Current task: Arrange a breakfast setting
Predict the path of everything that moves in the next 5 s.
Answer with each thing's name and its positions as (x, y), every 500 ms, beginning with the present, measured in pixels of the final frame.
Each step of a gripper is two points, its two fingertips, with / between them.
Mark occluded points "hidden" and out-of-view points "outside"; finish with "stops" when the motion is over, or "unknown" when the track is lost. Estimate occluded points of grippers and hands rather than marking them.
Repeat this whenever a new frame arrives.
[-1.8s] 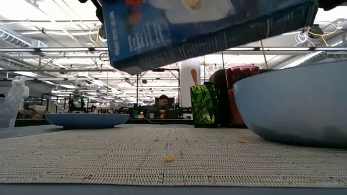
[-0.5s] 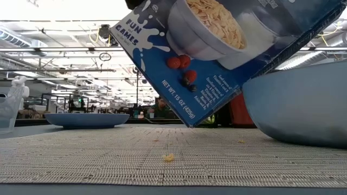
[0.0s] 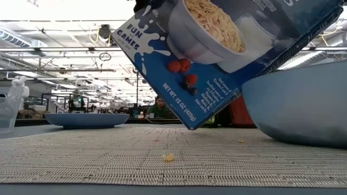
blue cereal box: (229, 37) (229, 38) (228, 40) (214, 47) (188, 49) (176, 44) (152, 19) (148, 29) (139, 52) (130, 69) (124, 76)
robot's left gripper: (181, 12)/outside (182, 19)/outside (183, 14)/outside (183, 10)/(183, 3) outside outside outside outside (129, 32)/(129, 32) (120, 59)/(120, 59) (117, 62)/(117, 62)

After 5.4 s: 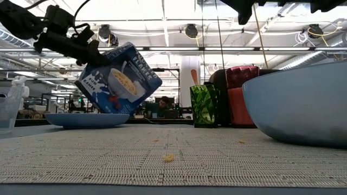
blue cereal box: (119, 81) (114, 81) (110, 81) (107, 81) (105, 81) (105, 81) (113, 74) (121, 78) (123, 84) (122, 85) (119, 85)
robot's left gripper: (111, 68)/(111, 68) (105, 70)/(105, 70) (100, 78)/(100, 78) (98, 79)/(98, 79) (95, 82)/(98, 81) (97, 78)/(100, 77) (101, 75)/(101, 75) (116, 80)/(116, 80) (112, 86)/(114, 86) (110, 88)/(114, 88) (109, 77)/(113, 77)

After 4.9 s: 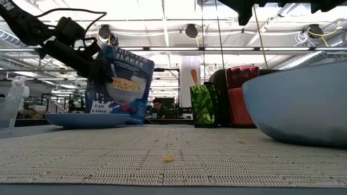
robot's left gripper: (109, 79)/(114, 79) (108, 68)/(112, 67) (108, 66)/(113, 65) (106, 67)/(115, 64) (105, 53)/(114, 50) (101, 35)/(109, 25) (108, 12)/outside outside outside outside (121, 33)/(112, 10)

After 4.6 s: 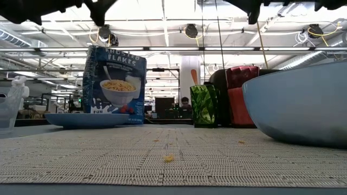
blue plate: (87, 120) (87, 120) (87, 120) (87, 120) (91, 120) (97, 116) (108, 98) (119, 80) (114, 89) (104, 106) (94, 122)
robot's left gripper: outside (118, 44)/(110, 24) (108, 81)/(106, 80) (103, 114)/(102, 120) (100, 120)/(100, 123) (100, 121)/(100, 121) (125, 94)/(125, 93) (110, 42)/(108, 39) (93, 33)/(89, 27) (101, 43)/(84, 17) (128, 55)/(119, 39)
robot's right gripper: outside outside outside outside/(223, 5) stops

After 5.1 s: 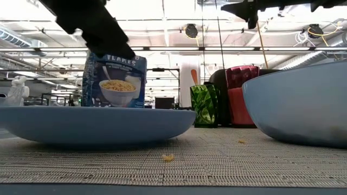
robot's left gripper: (133, 58)/(127, 44) (150, 68)/(150, 59) (151, 70)/(152, 61) (151, 70)/(152, 61) (151, 70)/(152, 61) (151, 70)/(152, 61) (151, 70)/(152, 61) (151, 70)/(152, 61) (151, 70)/(152, 61) (157, 63)/(159, 53) (163, 61)/(166, 52)
robot's right gripper: outside/(222, 8) (227, 28)/(232, 35) (236, 54)/(241, 58) (248, 63)/(251, 65) (249, 71)/(252, 72) (249, 71)/(251, 71) (249, 71)/(250, 71) (249, 71)/(249, 71) (248, 67)/(248, 67) (249, 56)/(249, 56) (247, 46)/(247, 46)

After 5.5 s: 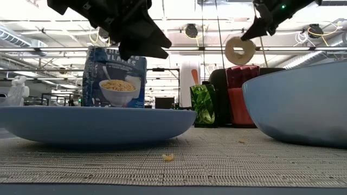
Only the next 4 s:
bagel half: (240, 51) (232, 36) (219, 23) (203, 16) (192, 15) (190, 16) stops
robot's left gripper: (167, 56)/(170, 46) (173, 51)/(177, 41) (179, 45)/(185, 36) (181, 41)/(187, 31) (183, 35)/(189, 25) (184, 32)/(188, 24) (185, 30)/(187, 26) stops
robot's right gripper: (242, 39)/(242, 39) (234, 22)/(234, 23) (227, 15)/(227, 16) (207, 7)/(207, 8) (198, 6)/(198, 7) (197, 1)/(197, 2) stops

